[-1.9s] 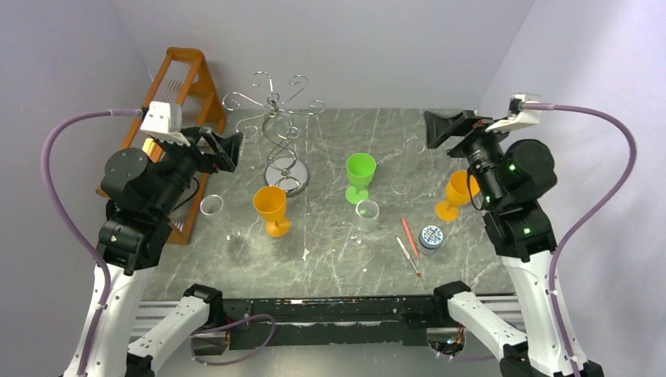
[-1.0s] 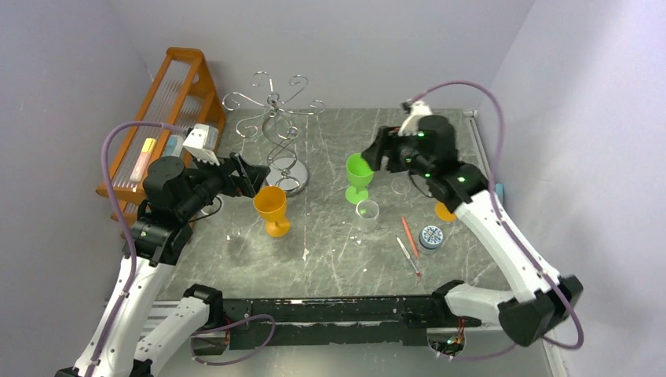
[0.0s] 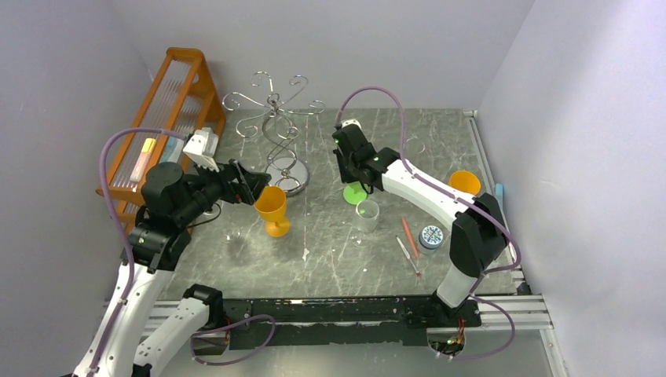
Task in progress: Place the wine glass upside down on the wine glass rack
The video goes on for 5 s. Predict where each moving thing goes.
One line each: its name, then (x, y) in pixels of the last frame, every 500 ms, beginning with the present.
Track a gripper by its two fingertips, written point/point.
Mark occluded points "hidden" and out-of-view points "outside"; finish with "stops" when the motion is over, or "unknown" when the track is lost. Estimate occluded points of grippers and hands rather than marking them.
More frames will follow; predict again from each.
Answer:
green wine glass: (357, 176) (369, 152) (381, 126) (381, 117) (383, 116) (385, 114) (381, 113) (375, 112) (364, 125) (359, 130) (365, 127)
robot's left gripper: (242, 168)/(268, 174) (251, 147)/(275, 152) (301, 117)/(310, 114) (345, 116)/(354, 105) (364, 112)/(371, 100) (370, 100)/(372, 94) (375, 92)/(375, 91) (363, 89)/(363, 89) (367, 113)/(368, 114) (367, 119)/(368, 120) (346, 120)/(368, 151)
robot's right gripper: (346, 173)/(346, 173) (360, 146)/(360, 146) (389, 134)/(389, 134) (392, 126)/(392, 126) (395, 126)/(395, 126) (398, 125)/(398, 125) (395, 135)/(400, 132) (402, 150)/(417, 147) (410, 116)/(417, 122) (367, 106)/(372, 113) (367, 116)/(367, 116)

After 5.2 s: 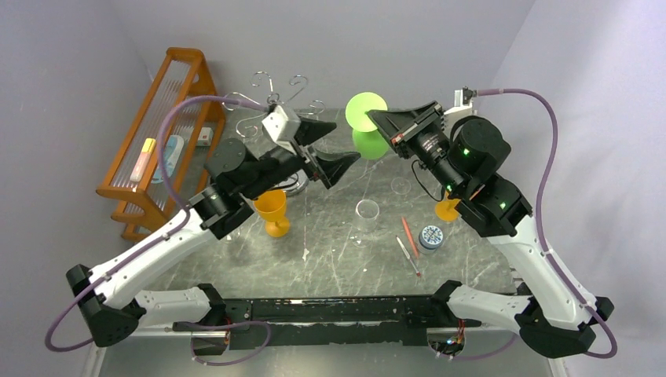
green wine glass: (367, 126) (377, 127) (371, 134) (364, 137) (343, 87) (304, 45) (230, 55) (234, 85) (248, 91) (265, 94) (269, 86)
robot's left gripper: (337, 125)/(359, 152) (349, 128)/(362, 133) (372, 129)/(376, 129) (368, 129)/(369, 129) (345, 81)/(345, 81) (297, 25)/(297, 25) (224, 34)/(224, 34) (229, 62)/(229, 62) (241, 66)/(241, 66) (261, 70)/(261, 70) (266, 62)/(266, 62)
robot's right gripper: (371, 114)/(371, 114) (382, 125)/(382, 125) (372, 135)/(372, 135) (372, 130)/(381, 135) (389, 128)/(401, 131) (377, 125)/(392, 127) (368, 128)/(383, 129) (365, 133)/(380, 135) (370, 135)/(384, 140) stops

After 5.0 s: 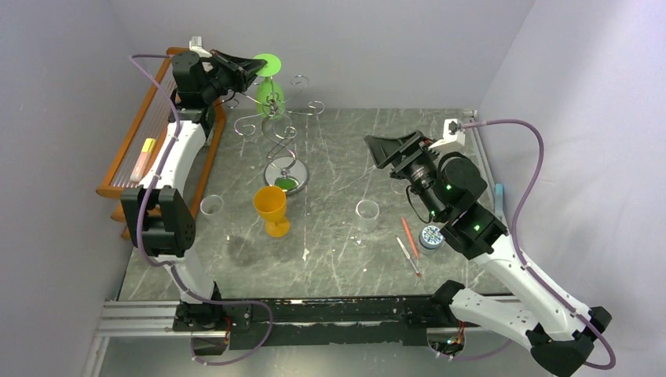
green wine glass: (270, 86) (267, 85) (258, 89) (258, 96) (260, 101) stops
orange wine glass: (272, 210) (272, 210) (272, 210) (272, 210) (272, 210) (272, 210) (272, 210) (272, 210) (272, 212) (280, 204) (303, 172)
robot's left gripper: (266, 63)/(266, 62) (264, 61)/(264, 61) (252, 62)/(252, 61) (245, 71)/(247, 62) (217, 81)/(231, 67) (210, 132)/(234, 132) (258, 181)/(279, 192) (277, 200)/(292, 207) (284, 211)/(289, 213) (285, 200)/(286, 201) (296, 176)/(297, 176)
robot's right gripper: (368, 137)/(383, 143) (364, 136)/(378, 140) (366, 137)/(380, 141) (367, 138)/(381, 143) (367, 142)/(383, 146) (340, 163)/(359, 162) (332, 178)/(350, 178) (336, 178)/(349, 179) (335, 179)/(348, 180) (336, 176)/(350, 178) (353, 164)/(366, 166)

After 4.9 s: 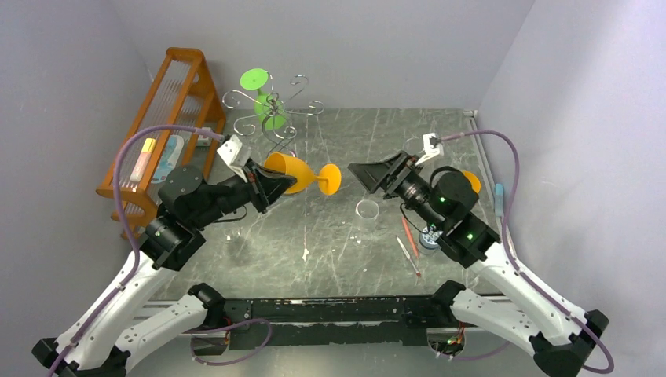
orange wine glass: (301, 175) (318, 150) (335, 128) (351, 119) (360, 123) (372, 122) (384, 121) (397, 126) (384, 139) (379, 143) (374, 117)
robot's left gripper: (295, 177)/(295, 177) (298, 153)/(298, 154) (297, 120)/(297, 121) (330, 124)/(330, 124) (336, 128)/(336, 128) (335, 129)/(336, 134) (329, 130)/(339, 140) (347, 126)/(359, 140) (381, 127)/(393, 133) (382, 134)/(385, 135) (380, 123)/(380, 123)
robot's right gripper: (351, 165)/(364, 167) (376, 166)/(385, 164) (361, 149)/(367, 147) (370, 119)/(367, 123) (375, 108)/(373, 112) (378, 108)/(378, 109) (402, 106)/(403, 106) (413, 113)/(413, 113) (388, 130)/(388, 129) (375, 138)/(376, 137) (367, 146)/(386, 129)

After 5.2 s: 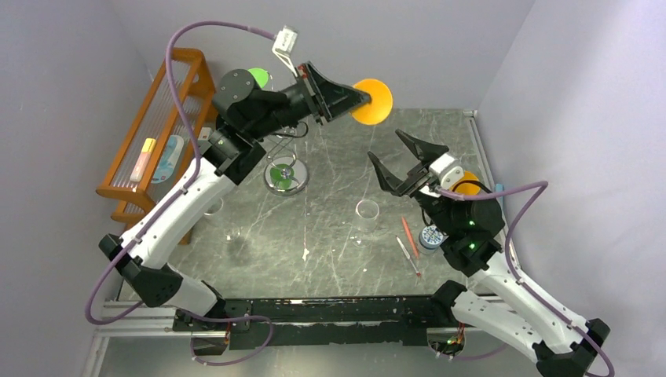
green wine glass: (263, 100) (263, 100) (263, 100) (263, 100) (261, 102) (256, 98) (258, 94) (268, 94) (280, 97) stops
orange wine glass: (371, 102) (342, 63) (315, 52) (301, 56) (291, 77) (290, 83) (290, 87) (296, 92) (305, 96) (313, 97) (315, 96)
robot's left gripper: (369, 95)/(369, 95) (336, 44)/(336, 44) (314, 38)/(314, 38) (299, 39)/(300, 39) (293, 60)/(293, 59) (290, 64)/(290, 64) (288, 66)/(288, 66) (295, 69)/(295, 69) (307, 74)/(308, 73) (318, 76)/(318, 76) (321, 74)/(321, 74)
robot's right gripper: (370, 151)/(396, 131) (380, 163)/(405, 143) (376, 170)/(398, 152) (371, 172)/(391, 154) (374, 173)/(394, 156) (374, 172)/(394, 156) (375, 171)/(396, 155) (377, 170)/(399, 155) stops

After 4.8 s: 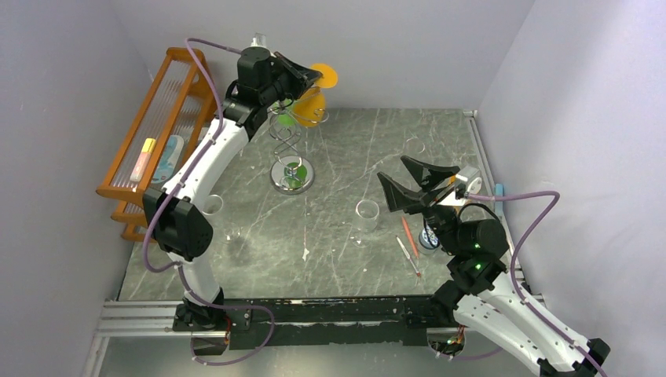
robot's left gripper: (321, 74)/(321, 74) (323, 75)/(323, 74) (318, 72)/(319, 70) (311, 76)/(317, 67) (296, 79)/(308, 66) (289, 78)/(305, 67) (290, 61)/(304, 51) (283, 66)/(308, 65) (256, 145)/(283, 158) (266, 198)/(289, 205) (273, 196)/(294, 201)
robot's right gripper: (380, 172)/(402, 157) (381, 172)/(402, 157) (380, 172)/(402, 157) (380, 172)/(402, 157) (380, 172)/(401, 157) (379, 172)/(400, 157) (379, 173)/(400, 159) (384, 152)/(406, 149) (379, 163)/(403, 162) (371, 199)/(388, 194) (371, 210)/(380, 207)

